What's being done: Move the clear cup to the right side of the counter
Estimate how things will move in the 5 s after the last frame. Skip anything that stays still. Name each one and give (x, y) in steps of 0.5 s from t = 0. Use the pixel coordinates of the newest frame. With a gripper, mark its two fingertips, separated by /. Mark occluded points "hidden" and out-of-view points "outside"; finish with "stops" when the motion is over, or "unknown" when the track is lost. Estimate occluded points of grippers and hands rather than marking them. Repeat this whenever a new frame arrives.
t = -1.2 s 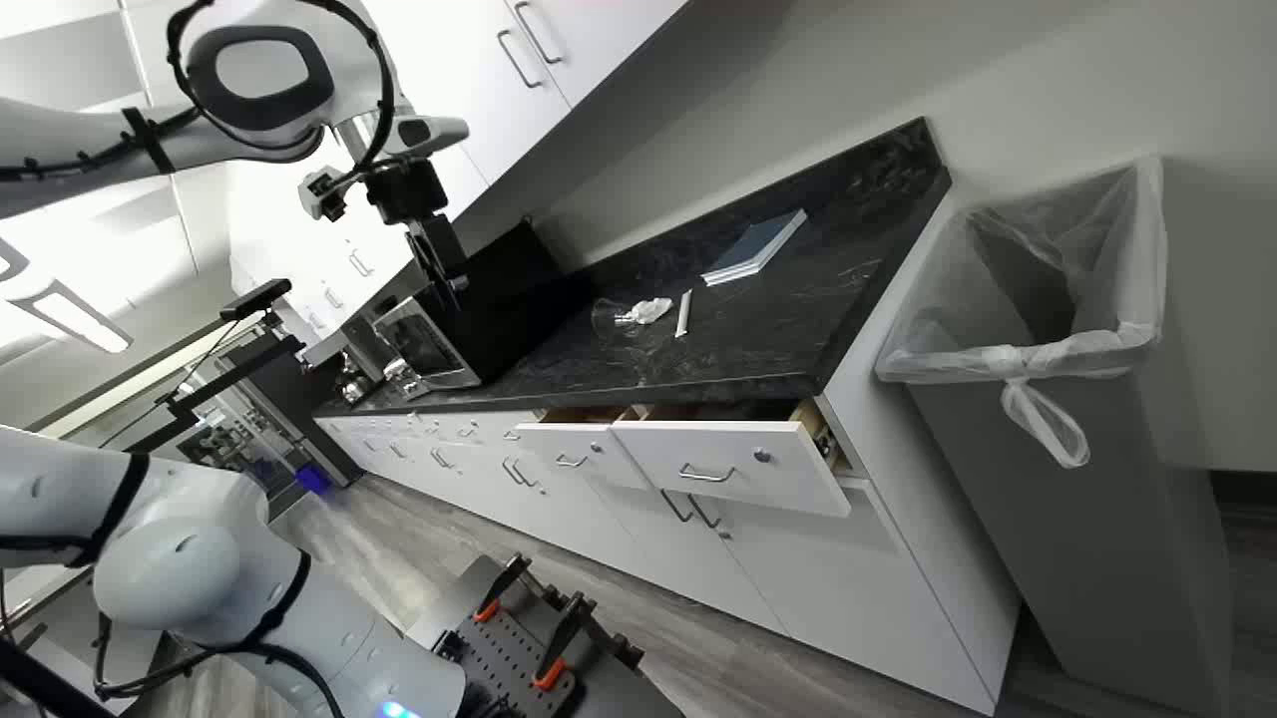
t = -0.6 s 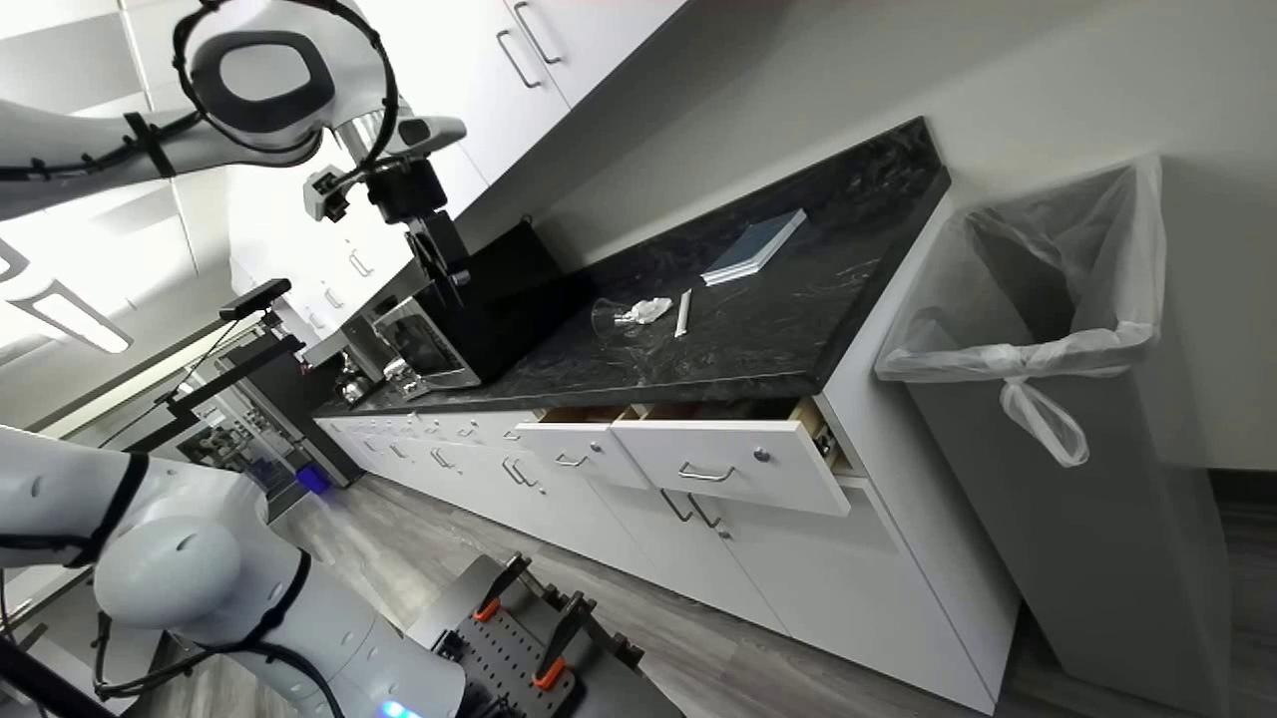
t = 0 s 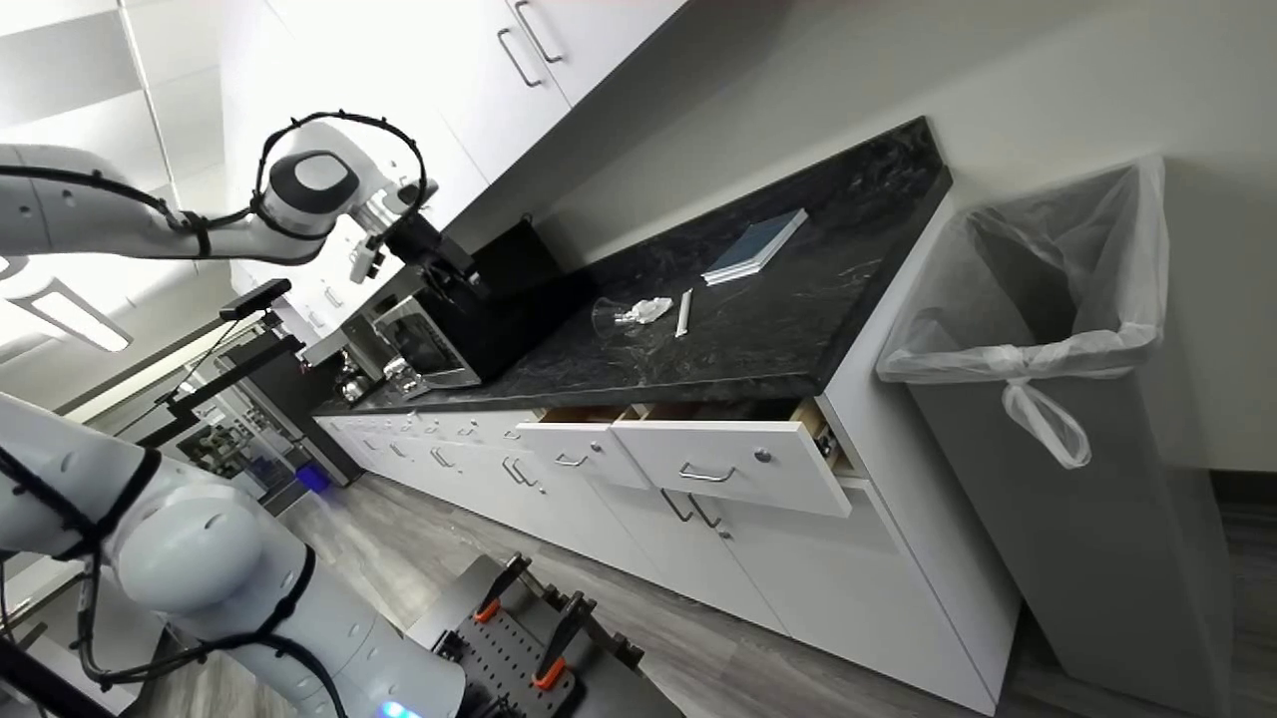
clear plastic cup: (615, 321) (615, 321) (615, 321) (615, 321) (615, 321) (615, 321) (615, 321) (618, 316) (610, 309) (582, 288) (555, 263)
gripper: (487, 295)/(471, 308) (519, 303)/(504, 321) (523, 298)/(508, 317) (548, 291)/(535, 312) (582, 290)/(571, 310) (605, 294)/(596, 313) (610, 294)/(606, 309) (608, 296)/(608, 298) (604, 295)/(604, 295) (557, 269)/(556, 269) (545, 245)/(545, 245)

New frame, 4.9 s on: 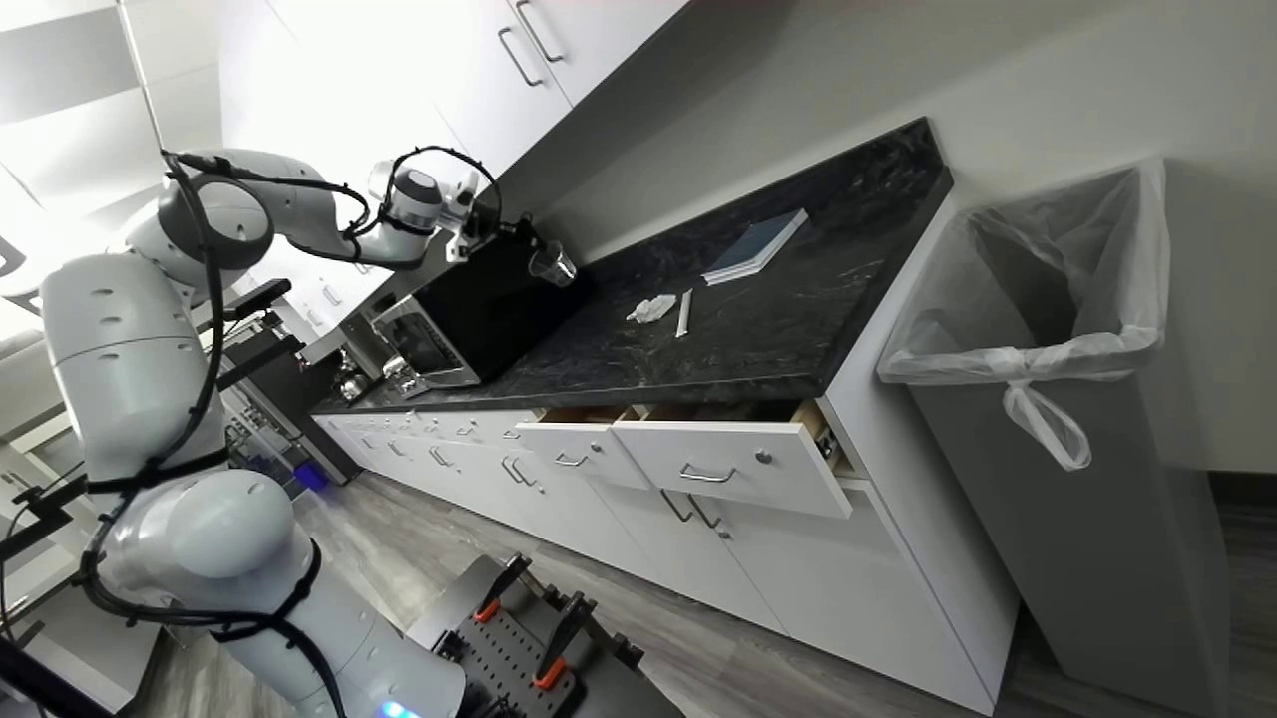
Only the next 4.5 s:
clear plastic cup: (553, 265) (571, 252) (596, 242) (637, 243) (684, 248) (729, 254) (734, 260) (740, 267) stops
gripper: (544, 248)/(544, 248) (561, 231)/(560, 231) (567, 227)/(567, 227) (657, 206)/(657, 205) (703, 234)/(703, 233) (708, 242)/(708, 241) (710, 243)/(710, 241) (722, 263)/(722, 262) (729, 267)/(729, 265) (726, 265)/(726, 245)

